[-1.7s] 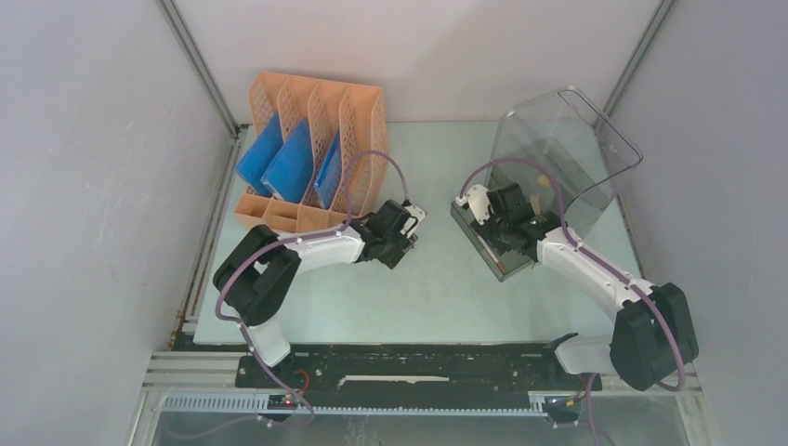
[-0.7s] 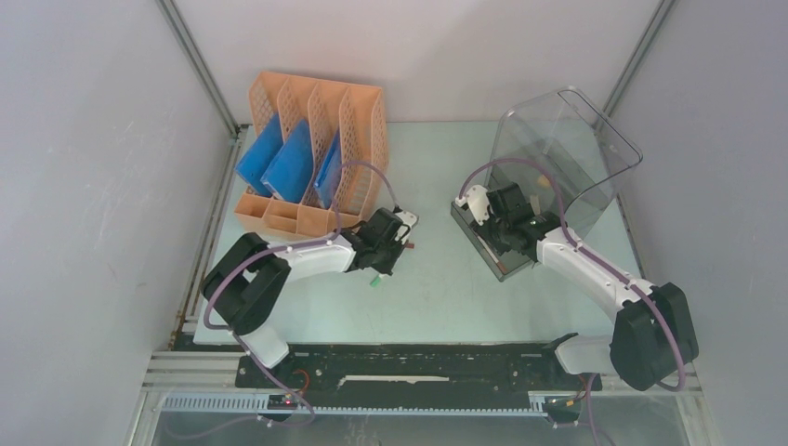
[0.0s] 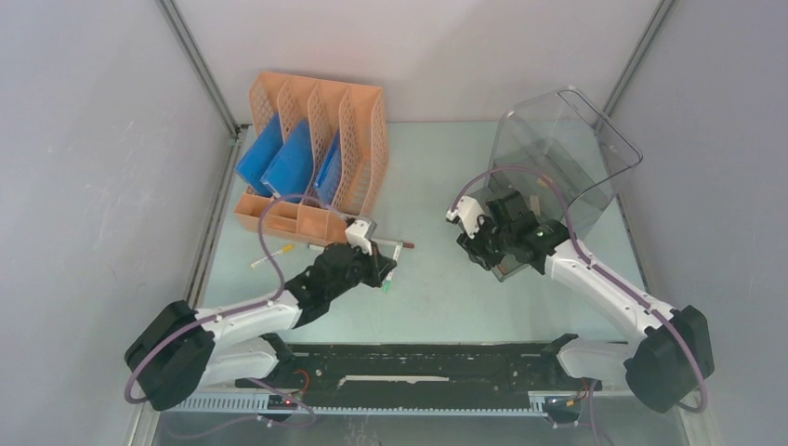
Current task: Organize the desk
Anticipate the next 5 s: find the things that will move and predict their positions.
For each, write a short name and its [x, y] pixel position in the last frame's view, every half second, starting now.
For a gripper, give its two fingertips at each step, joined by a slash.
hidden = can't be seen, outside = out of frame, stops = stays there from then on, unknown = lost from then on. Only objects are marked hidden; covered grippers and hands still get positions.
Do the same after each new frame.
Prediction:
white marker with green cap: [393, 267] [407, 252] [423, 247] [434, 247] [442, 249] [446, 248] [448, 248] hidden hidden hidden hidden
robot's left gripper: [394, 262]/[394, 262] [409, 246]/[409, 246] [424, 243]/[424, 243] [436, 242]/[436, 242] [445, 242]/[445, 242] [447, 242]/[447, 242] [425, 241]/[439, 248] [389, 241]/[414, 251] [371, 250]/[400, 257] [361, 253]/[392, 258] [353, 255]/[384, 259]
robot's right gripper: [471, 258]/[478, 248] [457, 271]/[462, 258] [447, 283]/[454, 260] [441, 276]/[452, 255] [439, 267]/[449, 252] [443, 260]/[444, 258] [446, 259]/[447, 257] [463, 251]/[464, 250] [486, 239]/[488, 237] [495, 240]/[497, 239] [499, 247]/[501, 245]

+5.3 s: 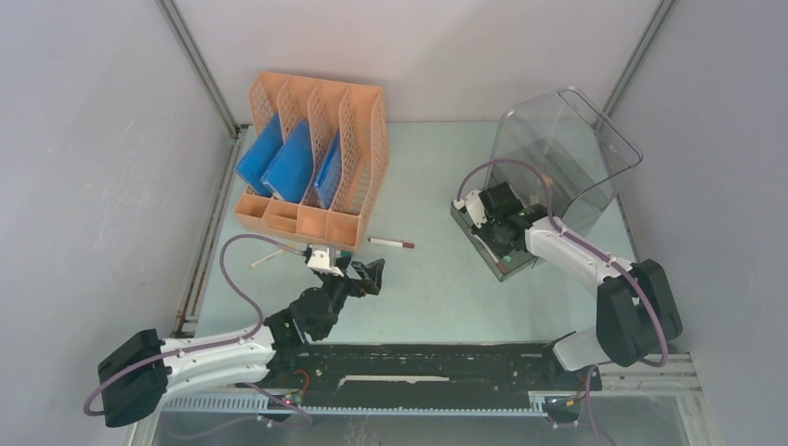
robot's left gripper: [350, 255]/[381, 258] [344, 258]/[373, 258] [337, 264]/[365, 258] [330, 263]/[355, 248] [333, 254]/[347, 244] [325, 257]/[341, 247] [327, 262]/[336, 257] [328, 260]/[343, 250] [329, 255]/[341, 248] [332, 260]/[332, 260] [330, 280]/[330, 280]
robot's right gripper: [498, 249]/[502, 245] [496, 251]/[503, 243] [494, 250]/[502, 242] [493, 250]/[501, 241] [492, 249]/[500, 240] [491, 249]/[499, 241] [491, 249]/[499, 241] [490, 250]/[498, 241] [488, 251]/[496, 242] [485, 253]/[493, 244] [473, 264]/[480, 253]

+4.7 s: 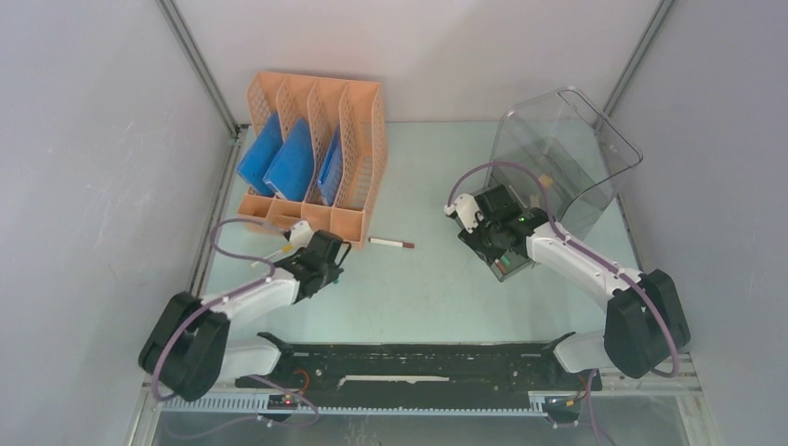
white marker with teal cap: [323, 261] [341, 263] [362, 257] [412, 265] [446, 278] [446, 278] [446, 277] [446, 273] [447, 270] [470, 250] [498, 228]
robot's left gripper: [330, 271]/[330, 271] [337, 280]/[337, 280] [360, 266]/[360, 266] [386, 248]/[386, 248] [391, 241]/[391, 241] [337, 239]/[368, 244] [323, 234]/[355, 237] [325, 237]/[357, 240] [329, 236]/[360, 239] [336, 238]/[366, 241] [348, 244]/[377, 247]
robot's right gripper: [481, 256]/[488, 247] [468, 265]/[474, 254] [461, 269]/[464, 257] [446, 264]/[447, 250] [446, 268]/[450, 251] [453, 296]/[448, 266] [451, 292]/[447, 276] [447, 281]/[447, 281] [446, 271]/[446, 271] [464, 243]/[464, 243] [488, 225]/[488, 225]

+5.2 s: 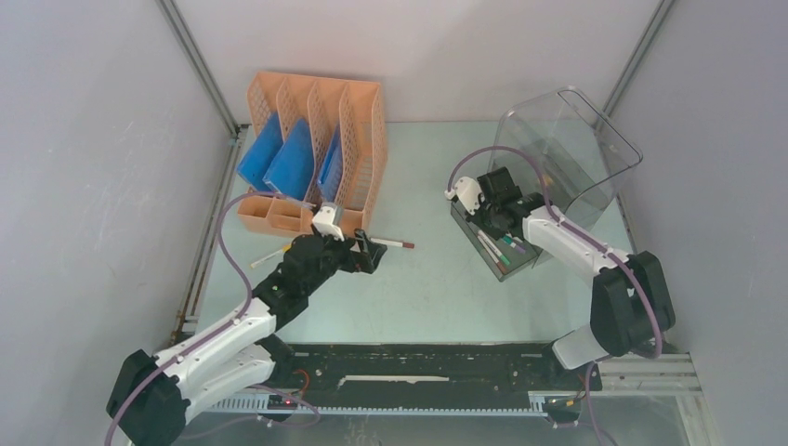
white marker with red-brown cap: [392, 243] [392, 243] [392, 243] [392, 243] [391, 246] [391, 254] [394, 251] [402, 241] [408, 233] [417, 230] [428, 229]
robot's left gripper: [355, 240]/[384, 246] [373, 232]/[401, 245] [387, 231]/[406, 250] [390, 232]/[404, 251] [396, 241]/[399, 246] [400, 247]/[400, 247] [401, 258]/[401, 258] [406, 234]/[406, 234] [404, 225]/[404, 225] [419, 226]/[419, 226] [432, 223]/[433, 223]
robot's right gripper: [491, 228]/[492, 226] [486, 236]/[495, 224] [480, 236]/[489, 223] [482, 236]/[491, 222] [483, 235]/[492, 221] [482, 234]/[491, 220] [478, 237]/[487, 222] [466, 242]/[473, 226] [446, 256]/[450, 240] [433, 250]/[437, 239] [429, 250]/[431, 246]

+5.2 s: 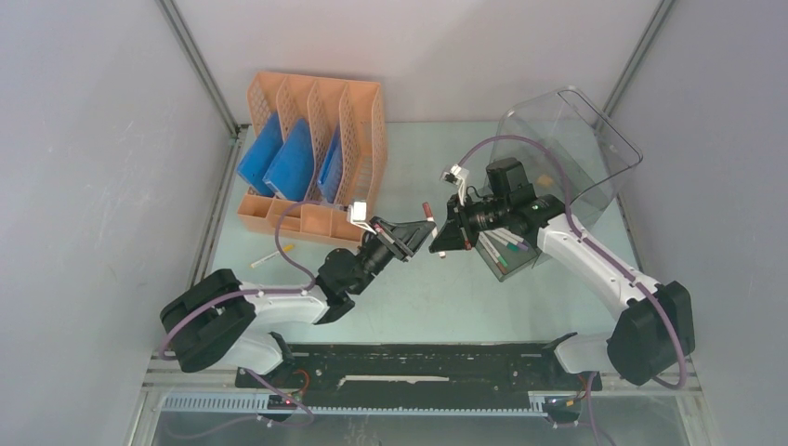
white marker with red-brown cap: [433, 229] [442, 232] [459, 232] [478, 235] [486, 241] stops
robot's left gripper: [433, 223]/[434, 223] [408, 216]/[426, 224] [367, 224]/[395, 233] [347, 233]/[377, 237] [338, 242]/[368, 243] [325, 245]/[353, 238] [309, 249]/[333, 234] [292, 259]/[306, 236] [283, 269]/[289, 243] [280, 267]/[284, 242] [278, 256]/[280, 238]
robot's right gripper: [431, 246]/[431, 246] [440, 248]/[440, 248] [465, 241]/[465, 241] [487, 238]/[487, 238] [496, 246]/[500, 241] [493, 242]/[502, 230] stops

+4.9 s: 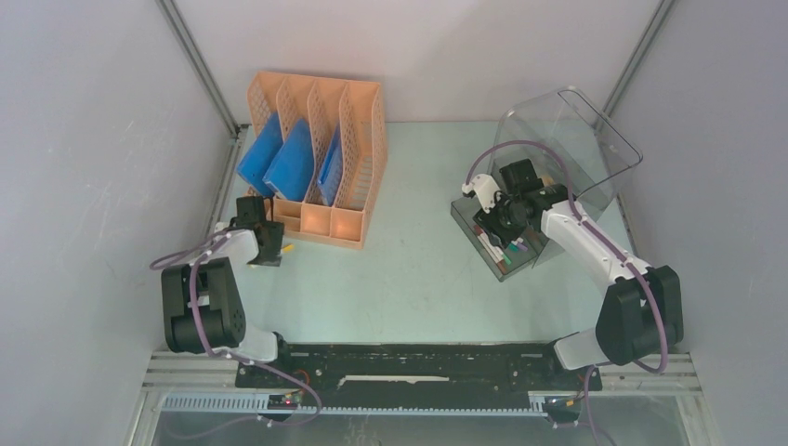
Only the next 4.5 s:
white marker with yellow cap: [272, 256] [270, 251] [267, 244] [270, 250] [276, 254] [292, 251] [317, 244] [348, 233] [387, 223] [423, 221]
robot's left gripper: [278, 258]/[281, 236] [277, 252]/[279, 238] [281, 244]/[281, 244] [281, 265]/[281, 265] [284, 271]/[284, 271] [304, 257]/[304, 257] [322, 254]/[322, 254] [356, 244]/[356, 244] [391, 239]/[391, 239] [427, 239]/[427, 239]
robot's right gripper: [493, 242]/[503, 230] [494, 242]/[504, 230] [493, 241]/[503, 229] [492, 241]/[502, 228] [486, 241]/[495, 228] [482, 241]/[490, 228] [479, 242]/[486, 229] [475, 242]/[483, 228] [466, 248]/[472, 232] [461, 250]/[465, 234]

